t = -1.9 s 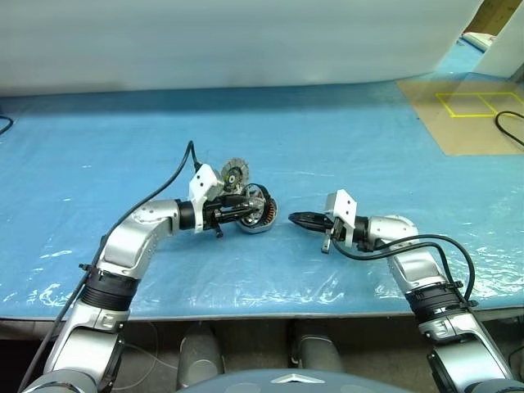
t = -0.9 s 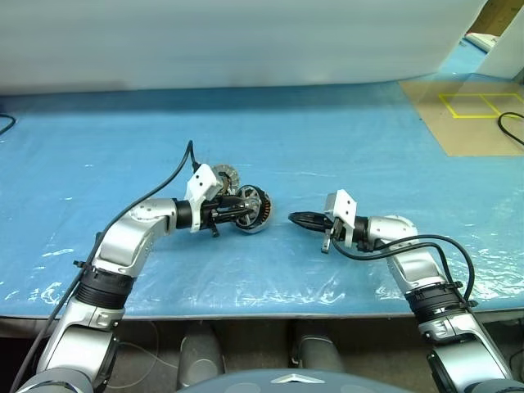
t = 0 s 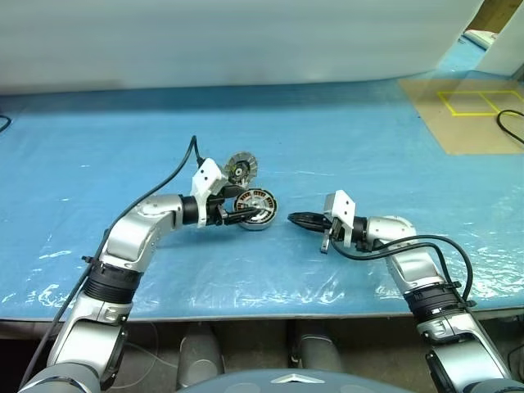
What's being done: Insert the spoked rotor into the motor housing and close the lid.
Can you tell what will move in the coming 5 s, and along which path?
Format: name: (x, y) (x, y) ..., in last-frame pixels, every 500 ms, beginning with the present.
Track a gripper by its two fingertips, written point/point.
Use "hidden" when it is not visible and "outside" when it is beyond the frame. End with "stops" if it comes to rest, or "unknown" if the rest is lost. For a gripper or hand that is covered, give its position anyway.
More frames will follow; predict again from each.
round silver motor lid: (240, 171) (240, 171) (241, 172) (239, 172) (239, 172) (240, 172) (246, 175) (257, 193) (260, 203) stops
left gripper: (245, 190)/(261, 210) (255, 197)/(259, 202) (260, 199)/(261, 202) (263, 207)/(264, 210) (239, 177)/(240, 180) (222, 152)/(224, 155) (241, 157)/(242, 159) (258, 182)/(259, 185) (251, 195)/(252, 197) (241, 202)/(241, 204) (230, 212)/(231, 214)
right gripper: (288, 215)/(287, 218) (286, 214)/(285, 217) (285, 213)/(285, 216) (284, 209)/(283, 212) (280, 207)/(280, 210) (282, 210)/(281, 213) (286, 213)/(285, 215) (291, 213)/(290, 215) (284, 201)/(280, 212) (272, 190)/(262, 211) (263, 186)/(251, 213)

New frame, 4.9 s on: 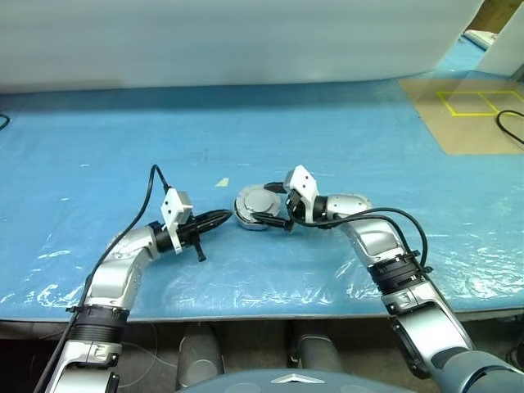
round silver motor housing: (255, 210) (251, 209) (247, 209) (248, 209) (249, 209) (250, 209) (251, 210) (252, 210) (252, 209) (251, 208) (248, 191)
round silver motor lid: (258, 204) (252, 204) (247, 205) (248, 205) (249, 205) (249, 205) (250, 205) (251, 205) (252, 204) (251, 204) (247, 187)
left gripper: (231, 211)/(232, 214) (224, 211)/(224, 214) (218, 209)/(219, 212) (221, 205)/(222, 208) (230, 200)/(230, 204) (233, 201)/(234, 204) (234, 201)/(235, 204) (236, 200)/(236, 203) (236, 199)/(237, 202) (234, 197)/(235, 201) (240, 178)/(239, 186)
right gripper: (264, 187)/(251, 214) (255, 187)/(244, 212) (250, 189)/(239, 212) (250, 189)/(239, 213) (251, 190)/(239, 213) (252, 191)/(238, 217) (261, 186)/(243, 210) (268, 192)/(254, 199) (264, 210)/(259, 203) (267, 208)/(264, 201) (265, 194)/(261, 185)

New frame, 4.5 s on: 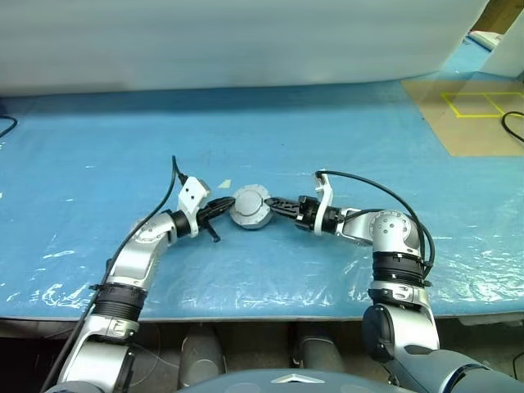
round silver motor housing: (251, 208) (248, 191) (244, 174) (239, 164) (227, 164) (216, 163) (192, 166) (148, 172) (141, 175) (137, 176) (136, 177)
round silver motor lid: (251, 204) (247, 187) (244, 169) (239, 160) (227, 160) (216, 159) (192, 162) (147, 168) (139, 172) (136, 172) (135, 173)
left gripper: (234, 197)/(235, 201) (240, 178)/(239, 186) (246, 159)/(243, 172) (247, 148)/(242, 164) (231, 148)/(228, 163) (216, 148)/(215, 162) (189, 149)/(189, 164) (143, 154)/(147, 169) (97, 144)/(110, 167) (168, 144)/(193, 159) (207, 172)/(230, 193)
right gripper: (267, 208)/(264, 201) (265, 194)/(261, 185) (262, 180)/(259, 169) (263, 169)/(260, 157) (274, 157)/(273, 142) (284, 144)/(286, 126) (288, 138)/(290, 119) (283, 141)/(282, 124) (271, 153)/(268, 142) (285, 159)/(270, 162) (292, 172)/(272, 188)

